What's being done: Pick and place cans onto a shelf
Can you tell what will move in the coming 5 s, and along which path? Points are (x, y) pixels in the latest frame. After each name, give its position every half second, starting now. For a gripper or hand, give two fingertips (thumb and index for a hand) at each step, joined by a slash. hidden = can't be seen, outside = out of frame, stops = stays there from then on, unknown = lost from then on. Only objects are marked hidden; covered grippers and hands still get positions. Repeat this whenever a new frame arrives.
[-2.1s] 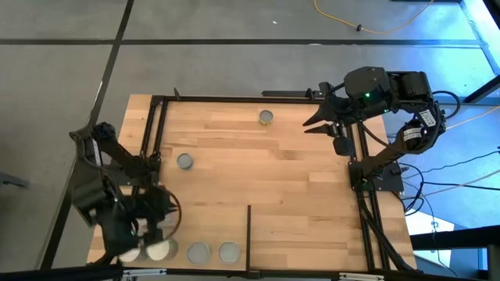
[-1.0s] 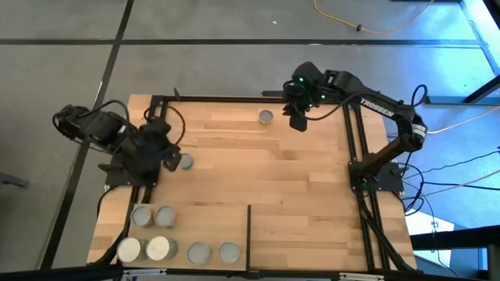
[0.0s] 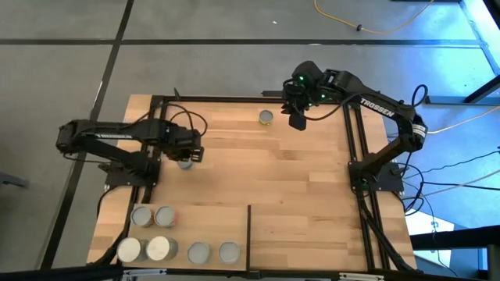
teal-labelled can: (185, 162) (185, 162) (185, 162) (186, 162) (187, 162) hidden hidden (197, 189) (196, 213) (197, 218) (198, 223)
robot's left gripper: (186, 158)/(187, 158) (187, 163)/(189, 163) (189, 163)/(190, 163) (189, 163)/(190, 164) (189, 164)/(189, 165) (197, 161)/(197, 161) (200, 163)/(200, 163) (193, 198)/(193, 198) (196, 227)/(196, 227) stops

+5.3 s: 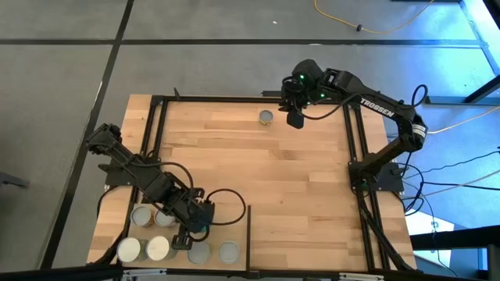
robot's left gripper: (199, 228)/(199, 229) (198, 229)/(198, 231) (191, 234)/(191, 236) (188, 236)/(188, 236) (187, 237)/(187, 237) (192, 230)/(192, 230) (199, 220)/(199, 220) (197, 214)/(197, 214) (197, 211)/(197, 211) (199, 194)/(199, 194) (197, 175)/(197, 177)

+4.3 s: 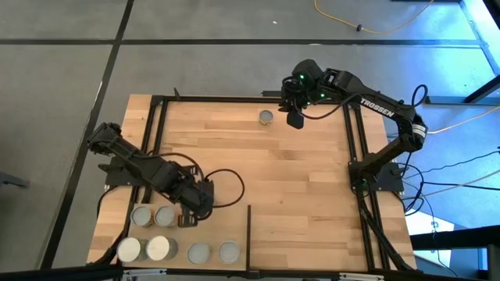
robot's left gripper: (197, 202)/(197, 202) (197, 181)/(198, 183) (197, 170)/(197, 172) (198, 164)/(199, 166) (204, 156)/(204, 158) (205, 169)/(205, 171) (198, 185)/(198, 186) (204, 188)/(204, 189) (212, 181)/(212, 181) (210, 179)/(211, 180) (207, 184)/(208, 186)
robot's right gripper: (279, 110)/(279, 106) (279, 110)/(279, 106) (276, 118)/(276, 114) (275, 125)/(274, 121) (274, 127)/(274, 124) (273, 126)/(272, 123) (272, 126)/(272, 122) (273, 127)/(272, 123) (277, 130)/(276, 127) stops

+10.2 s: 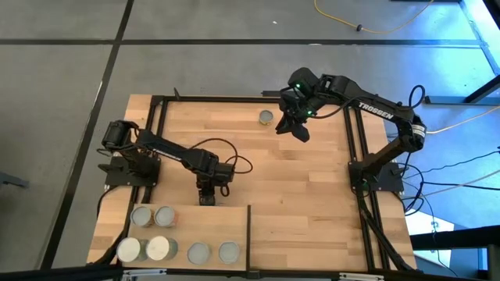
teal-labelled can: (209, 201) (209, 201) (209, 201) (208, 192) (200, 173) (198, 193) (199, 215) (199, 221) stops
robot's left gripper: (208, 194)/(208, 197) (209, 194)/(209, 197) (210, 194)/(210, 194) (210, 186)/(210, 186) (199, 165)/(199, 165) (195, 172)/(195, 172) (198, 209)/(198, 209) (196, 214)/(196, 214) (195, 215)/(195, 217) (194, 213)/(194, 215) (193, 211)/(194, 213)

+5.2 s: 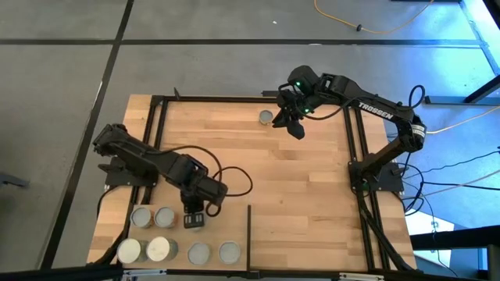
yellow-labelled can: (266, 118) (266, 118) (266, 118) (266, 118) (266, 118) (265, 118) (265, 117) (265, 116) (264, 116) (259, 117) (251, 122)
human hand: outside outside outside outside (304, 278)/(298, 269) (299, 274)/(294, 264) (296, 271)/(290, 261) (295, 268)/(288, 258) (294, 267)/(288, 258) (290, 265)/(284, 255) (286, 269)/(279, 259)
robot's left gripper: (196, 209)/(196, 212) (202, 173)/(203, 175) (181, 135)/(181, 137) (172, 124)/(173, 126) (172, 118)/(173, 120) stops
robot's right gripper: (273, 127)/(273, 123) (272, 122)/(273, 118) (267, 123)/(270, 121) (272, 121)/(273, 119) (271, 123)/(271, 120) (271, 124)/(270, 121) (271, 124)/(270, 120) (269, 120)/(268, 117) (269, 122)/(268, 119) (267, 118)/(266, 115) (265, 121)/(264, 118)

